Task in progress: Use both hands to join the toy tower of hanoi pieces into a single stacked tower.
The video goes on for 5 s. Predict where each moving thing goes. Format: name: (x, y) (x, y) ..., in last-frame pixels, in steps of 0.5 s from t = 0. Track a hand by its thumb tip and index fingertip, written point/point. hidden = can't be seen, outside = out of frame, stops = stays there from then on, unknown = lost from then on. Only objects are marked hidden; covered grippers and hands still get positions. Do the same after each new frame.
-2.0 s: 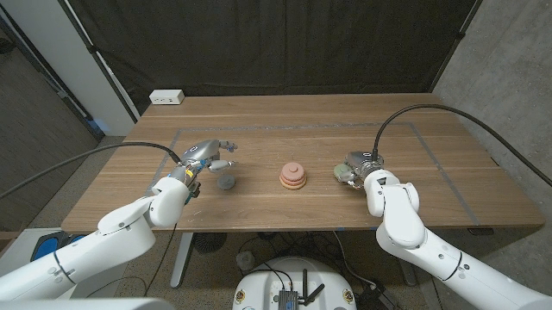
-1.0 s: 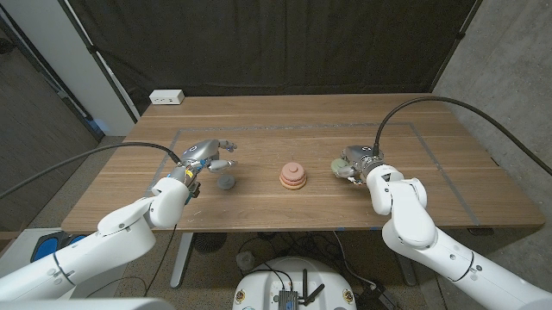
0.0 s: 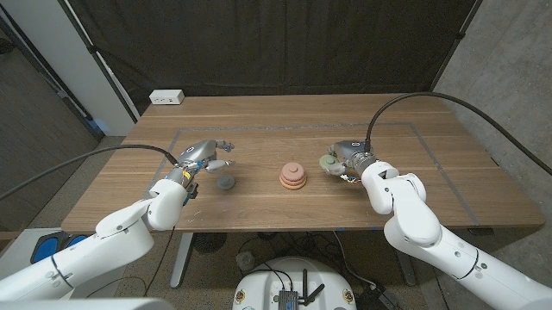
green tower disc: (328, 162) (319, 160) (310, 158) (301, 158) (292, 157) (291, 159) (290, 161) (291, 163) stops
right robot hand: (328, 169)/(330, 155) (320, 167)/(321, 153) (311, 166)/(311, 151) (303, 165)/(302, 150) (294, 164)/(292, 149) (293, 166)/(291, 151) (292, 168)/(289, 152) (293, 170)/(290, 155) (294, 172)/(291, 158) stops

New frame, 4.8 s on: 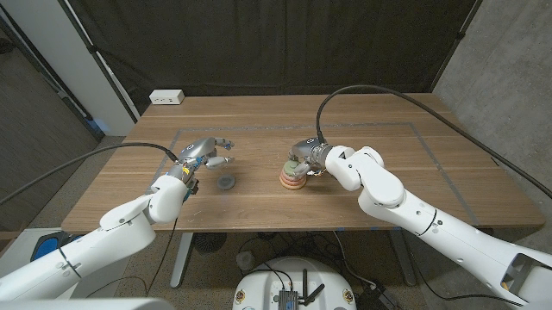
right robot hand: (294, 174)/(292, 159) (294, 174)/(292, 159) (294, 174)/(292, 159) (295, 174)/(292, 159) (296, 175)/(292, 158) (297, 176)/(293, 158) (303, 173)/(300, 154) (311, 169)/(308, 150) (318, 165)/(317, 146) (329, 165)/(327, 146) (337, 168)/(338, 147)

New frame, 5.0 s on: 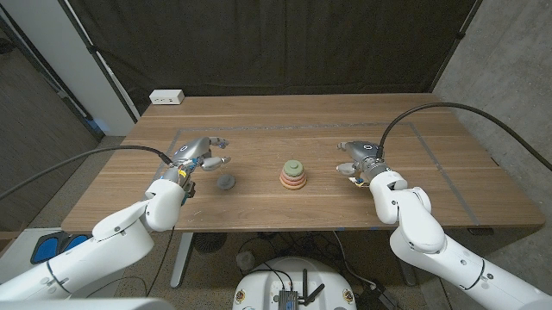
left robot hand: (229, 159)/(227, 143) (229, 160)/(228, 144) (227, 161)/(227, 144) (224, 162)/(226, 145) (220, 165)/(227, 149) (217, 169)/(226, 153) (218, 175)/(225, 156) (218, 181)/(224, 160) (220, 184)/(226, 162) (221, 188)/(228, 166) (222, 190)/(230, 169)
right robot hand: (337, 168)/(338, 147) (343, 171)/(345, 150) stops

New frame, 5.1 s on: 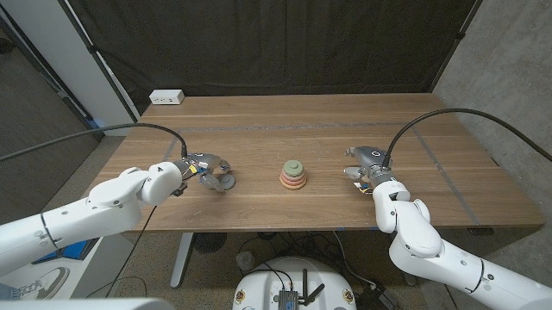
grey tower disc: (226, 182) (226, 182) (226, 182) (226, 181) (225, 182) (224, 183) (224, 180) (223, 176) (223, 170) (223, 165) (224, 160)
left robot hand: (223, 190)/(230, 170) (224, 193)/(231, 172) (225, 192)/(232, 172) (225, 190)/(230, 173) (224, 191)/(229, 174) (223, 192)/(227, 175) (222, 188)/(227, 172) (221, 183)/(227, 168) (220, 178)/(227, 163) (220, 172)/(227, 158) (219, 167)/(227, 154)

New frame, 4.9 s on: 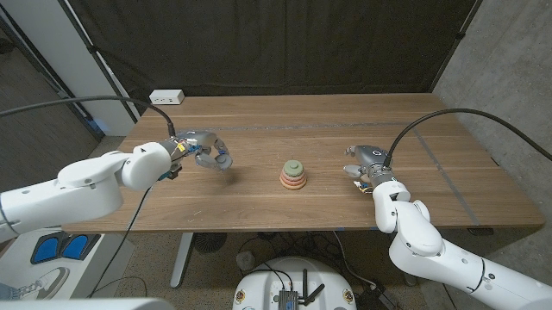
grey tower disc: (223, 161) (226, 158) (228, 155) (231, 154) (237, 153) (244, 153) (254, 152) (264, 152) (273, 152) (281, 154) (286, 156)
left robot hand: (219, 168)/(227, 154) (221, 165)/(229, 151) (223, 162)/(231, 148) (226, 161)/(235, 147) (232, 160)/(241, 147) (239, 160)/(249, 146) (248, 159)/(259, 146) (257, 158)/(269, 145) (267, 158)/(279, 145) (274, 159)/(287, 147) (280, 161)/(292, 149)
right robot hand: (344, 168)/(346, 152) (344, 168)/(346, 152) (344, 168)/(347, 152) (344, 168)/(347, 152) (345, 168)/(347, 152) (346, 168)/(349, 152) (347, 169)/(350, 152) (349, 169)/(353, 152) (352, 169)/(355, 153) (355, 170)/(358, 153) (356, 170)/(360, 153)

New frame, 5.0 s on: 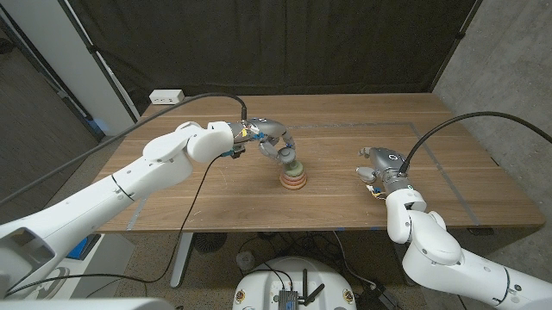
grey tower disc: (286, 156) (291, 158) (293, 161) stops
left robot hand: (280, 161)/(292, 149) (285, 162)/(298, 151) (287, 164)/(299, 153) (288, 164)/(301, 155) (288, 165)/(302, 155) (288, 165)/(302, 156) (286, 165)/(300, 156) (285, 165)/(299, 156) (287, 166)/(301, 156) (287, 167)/(303, 156) (287, 167)/(306, 154)

